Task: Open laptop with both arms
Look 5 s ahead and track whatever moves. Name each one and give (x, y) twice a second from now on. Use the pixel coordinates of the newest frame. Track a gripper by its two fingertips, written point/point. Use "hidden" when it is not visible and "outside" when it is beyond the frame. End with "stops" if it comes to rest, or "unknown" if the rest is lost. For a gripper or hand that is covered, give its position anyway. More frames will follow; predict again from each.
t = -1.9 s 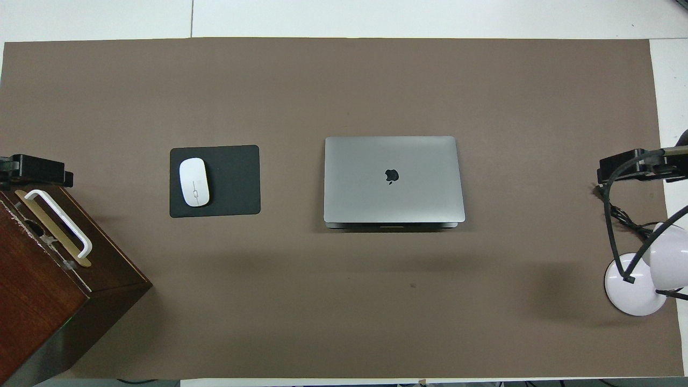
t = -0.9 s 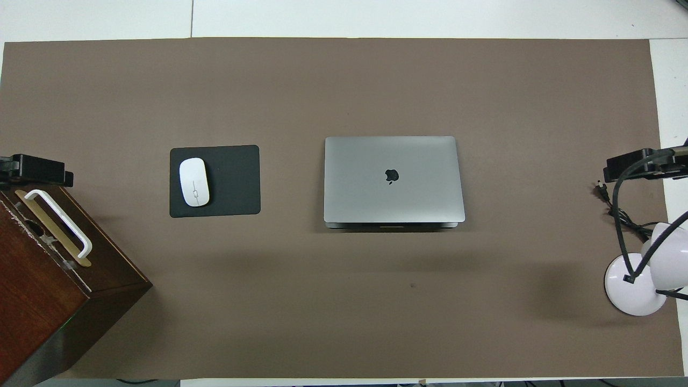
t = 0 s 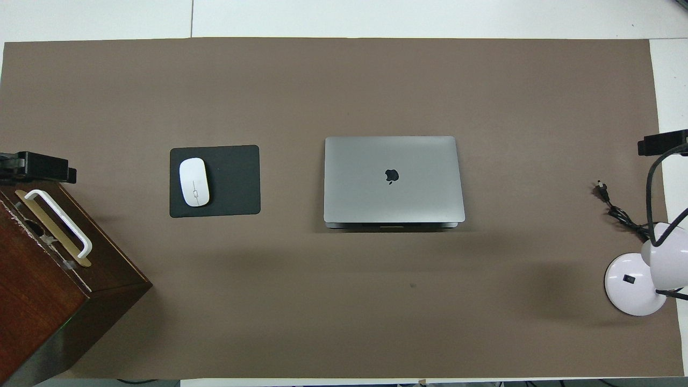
robot's left gripper: (70, 176)/(12, 179) (55, 178)/(34, 179) (78, 162)/(77, 162) (145, 178)/(144, 178) (200, 193)/(199, 192) (239, 207)/(239, 207) (280, 213)/(280, 213) (299, 218)/(298, 218) (312, 221)/(311, 221) (324, 214)/(324, 214) (328, 213)/(328, 212)
robot's right gripper: outside/(644, 147) (663, 122)/(615, 118) (573, 126)/(541, 108) (494, 157)/(473, 129) (454, 202)/(440, 169) (450, 224)/(439, 189) (431, 232)/(420, 199) (418, 236)/(408, 204) (420, 236)/(410, 204) (419, 237)/(409, 206) (414, 232)/(404, 201)

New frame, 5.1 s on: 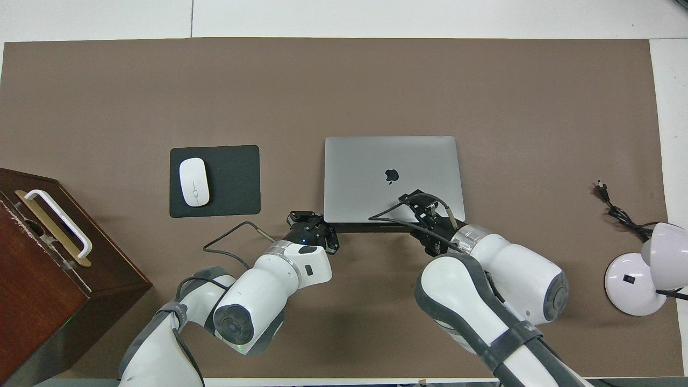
silver laptop: (393, 182) (393, 182) (393, 182) (394, 182) (394, 181) (394, 177) (394, 167) stops
robot's left gripper: (329, 213)/(329, 213) (331, 212)/(330, 212) (331, 213)/(330, 212) (331, 212)/(330, 212) (331, 212)/(330, 212) (331, 212)/(331, 212) (331, 212)/(331, 212) (331, 212)/(331, 212) (331, 212)/(331, 212) (330, 209)/(330, 209) (329, 197)/(329, 197)
robot's right gripper: (413, 230)/(402, 199) (408, 227)/(396, 196) (403, 220)/(392, 189) (397, 210)/(386, 179) (388, 190)/(378, 158) (403, 138)/(395, 103) (409, 122)/(401, 87) (414, 109)/(406, 73) (396, 104)/(387, 67) (368, 82)/(364, 35) (426, 4)/outside

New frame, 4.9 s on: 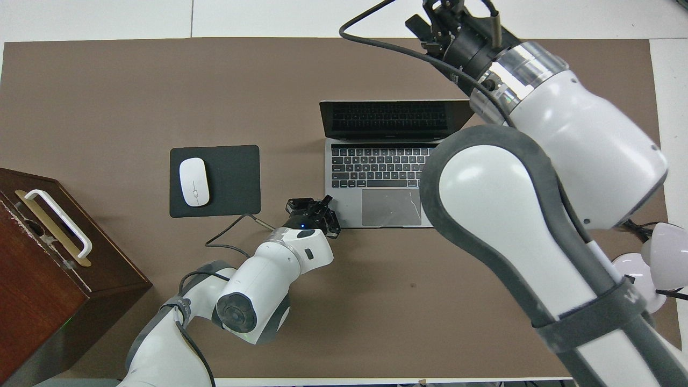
robot's left gripper: (329, 198)/(329, 198) (325, 187)/(325, 186) (306, 169)/(306, 169) (276, 152)/(275, 152) (210, 144)/(209, 144) (138, 148)/(137, 148) (111, 156)/(82, 149) (75, 163)/(16, 155) (45, 152)/outside (41, 169)/outside (49, 180)/outside
robot's right gripper: (416, 13)/outside outside (566, 31)/(521, 11) (665, 141)/(601, 134) outside/(627, 153) (681, 160)/(620, 149) (679, 162)/(617, 153) (676, 166)/(615, 156) (670, 170)/(610, 161) (671, 171)/(612, 163) (675, 164)/(615, 161)

